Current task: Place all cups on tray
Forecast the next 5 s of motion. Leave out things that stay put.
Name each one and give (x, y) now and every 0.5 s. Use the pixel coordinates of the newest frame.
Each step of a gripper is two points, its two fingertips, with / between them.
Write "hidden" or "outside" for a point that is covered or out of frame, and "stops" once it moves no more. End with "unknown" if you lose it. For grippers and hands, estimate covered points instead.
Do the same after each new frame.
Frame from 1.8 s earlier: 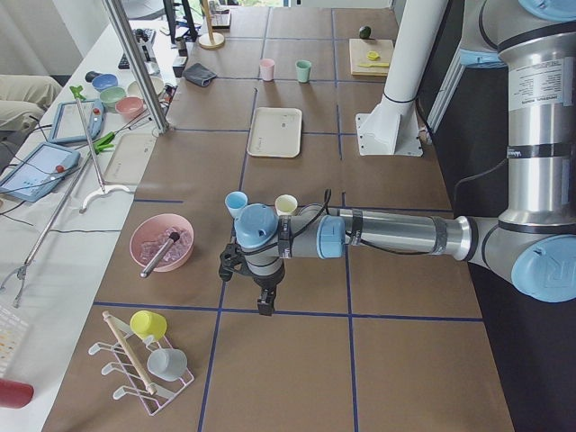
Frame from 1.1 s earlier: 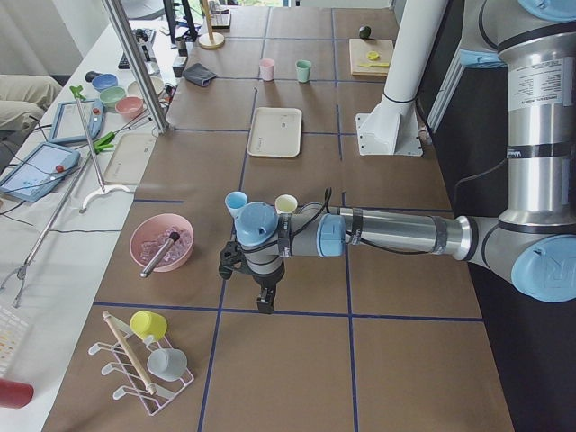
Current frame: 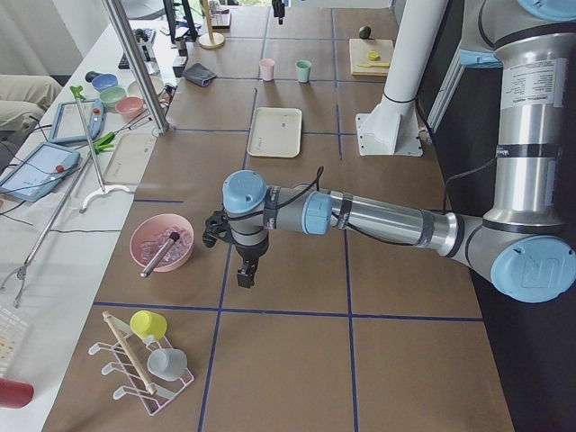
pink cup: (267, 69) (267, 69) (267, 69) (267, 69) (266, 71) (264, 75) (263, 81) (261, 95) (260, 109) stops
robot's left gripper: (245, 277)/(257, 249) (243, 274)/(255, 246) (243, 274)/(255, 246) (243, 274)/(255, 246) (243, 274)/(255, 246) (243, 272)/(255, 244) (243, 272)/(255, 244) (243, 274)/(255, 246) (243, 275)/(255, 246) (243, 274)/(255, 246) (241, 260)/(249, 233)
robot's right gripper: (275, 34)/(271, 27) (268, 51)/(264, 43) (270, 61)/(265, 53) (272, 68)/(267, 59) (269, 70)/(267, 64) (267, 68)/(267, 67) (266, 82)/(266, 81) (264, 97)/(264, 97) (264, 107)/(266, 105) (260, 108)/(267, 100) (257, 91)/(264, 83)

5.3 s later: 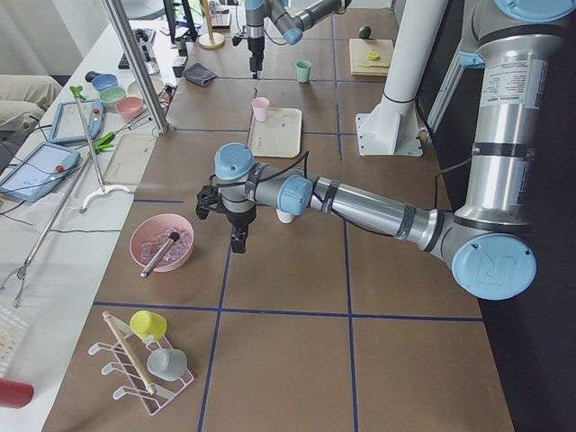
pale yellow cup: (286, 209) (286, 209) (286, 209) (286, 209) (285, 200) (282, 175) (281, 158) (285, 149) (289, 140) stops
robot's left gripper: (244, 245)/(249, 219) (262, 226)/(265, 203) (276, 223)/(278, 202) (287, 226)/(287, 206) (291, 218)/(290, 213) (284, 196)/(284, 195) (288, 157)/(288, 156) (293, 144)/(293, 144) (296, 148)/(290, 136) (298, 154)/(294, 138) (297, 158)/(295, 142)
robot's right gripper: (257, 75)/(260, 67) (263, 50)/(262, 43) (266, 44)/(265, 37) (266, 44)/(264, 37) (266, 44)/(265, 37) (267, 44)/(265, 37) (267, 44)/(265, 37) (267, 44)/(265, 37) (267, 44)/(265, 37) (274, 44)/(274, 37) (291, 55)/(293, 46)

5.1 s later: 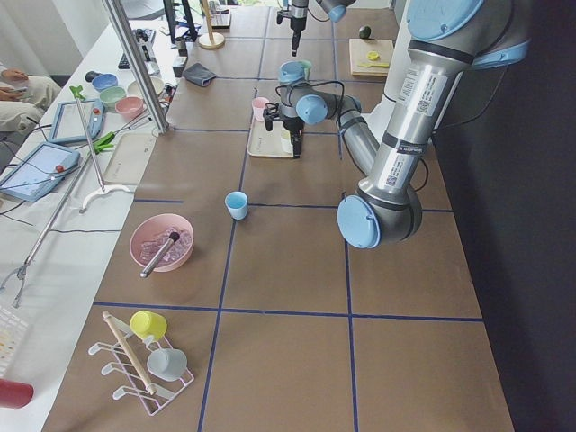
robot's left gripper: (297, 158)/(295, 142) (297, 159)/(294, 142) (297, 159)/(295, 143) (297, 159)/(294, 143) (297, 159)/(294, 143) (298, 159)/(295, 143) (298, 159)/(295, 143) (297, 160)/(295, 144) (289, 164)/(287, 147) (261, 192)/(262, 174) (244, 213)/(246, 193)
robot's right gripper: (295, 57)/(297, 49) (306, 63)/(307, 54) (308, 69)/(309, 62) (305, 71)/(305, 70) (300, 79)/(300, 78) (296, 94)/(297, 93) (293, 102)/(294, 101) (289, 103)/(295, 98) (280, 78)/(287, 70) (280, 48)/(283, 40) (284, 39)/(284, 30)

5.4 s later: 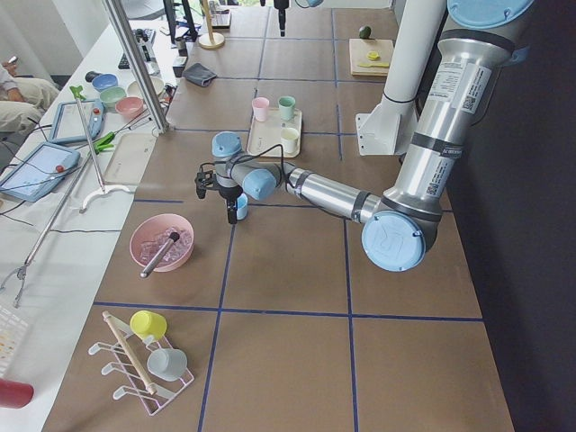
light blue cup: (237, 205) (236, 206) (235, 206) (233, 198) (236, 180) (249, 160) (261, 140) stops
robot's left gripper: (235, 223)/(235, 203) (238, 222)/(235, 202) (245, 221)/(242, 204) (241, 210)/(241, 209) (237, 179)/(237, 178) (258, 146)/(258, 145) (270, 143)/(268, 140) (266, 147)/(261, 140) (264, 159)/(259, 143) (253, 202)/(258, 181) (250, 259)/(261, 233)
robot's right gripper: (284, 38)/(284, 30) (285, 38)/(285, 30) (286, 38)/(286, 30) (286, 38)/(286, 29) (286, 38)/(286, 29) (286, 38)/(286, 29) (286, 38)/(286, 29) (286, 38)/(286, 29) (286, 34)/(286, 26) (290, 21)/(288, 13) (294, 8)/outside

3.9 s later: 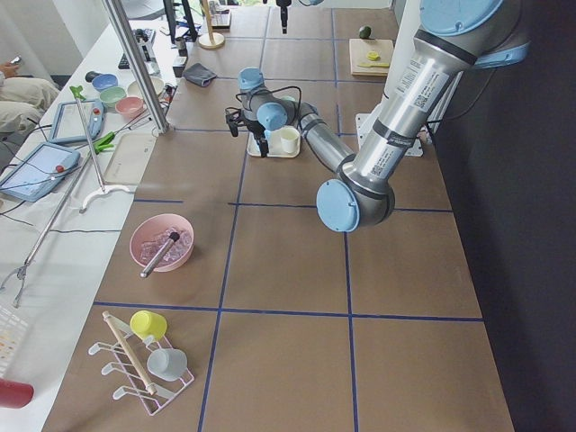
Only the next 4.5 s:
robot's left gripper: (265, 155)/(258, 140) (257, 190)/(259, 170) (247, 247)/(257, 223) (270, 286)/(277, 256) (283, 304)/(286, 272) stops
robot's right gripper: (286, 36)/(286, 28) (289, 24)/(288, 16) (293, 10)/(290, 3) (299, 2)/outside stops

